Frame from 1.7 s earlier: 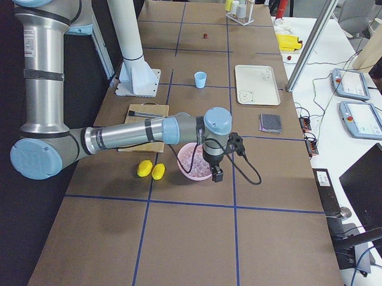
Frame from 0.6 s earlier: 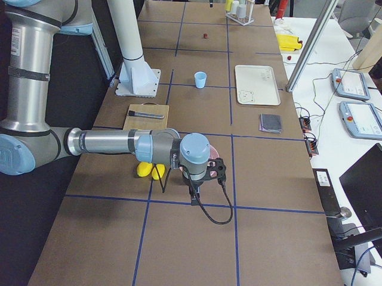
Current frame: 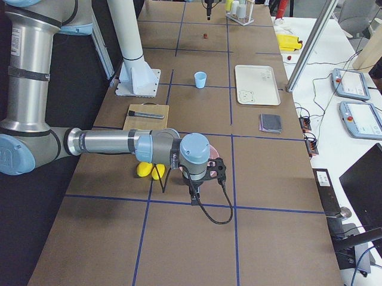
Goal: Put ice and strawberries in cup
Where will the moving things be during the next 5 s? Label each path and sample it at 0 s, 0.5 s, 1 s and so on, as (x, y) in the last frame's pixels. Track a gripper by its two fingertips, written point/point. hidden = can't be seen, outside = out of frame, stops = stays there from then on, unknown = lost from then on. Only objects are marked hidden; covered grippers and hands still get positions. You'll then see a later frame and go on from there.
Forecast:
small red strawberry: (205, 36) (205, 36) (205, 36) (205, 36) (205, 36) (205, 36) (204, 36) (203, 33) (202, 31) (202, 40) (202, 51)
right gripper: (209, 20)/(209, 18) (208, 26)/(208, 24) (208, 32)/(208, 30) (207, 35)/(207, 33) (205, 38)/(205, 36) (205, 38)/(205, 36) (204, 37)/(204, 35) (203, 35)/(203, 33) (202, 32)/(202, 31) (202, 42)/(202, 40) (202, 53)/(202, 51)

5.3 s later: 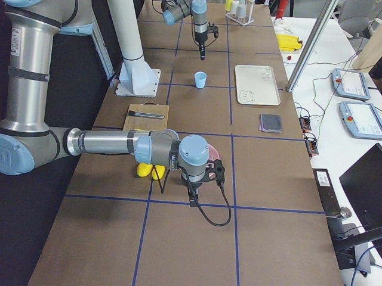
small red strawberry: (202, 58) (202, 68) hidden hidden hidden hidden hidden hidden hidden hidden hidden
right gripper: (202, 60)/(202, 58) (202, 69)/(202, 67) (202, 72)/(202, 70) (202, 70)/(202, 69) outside outside outside outside outside outside outside

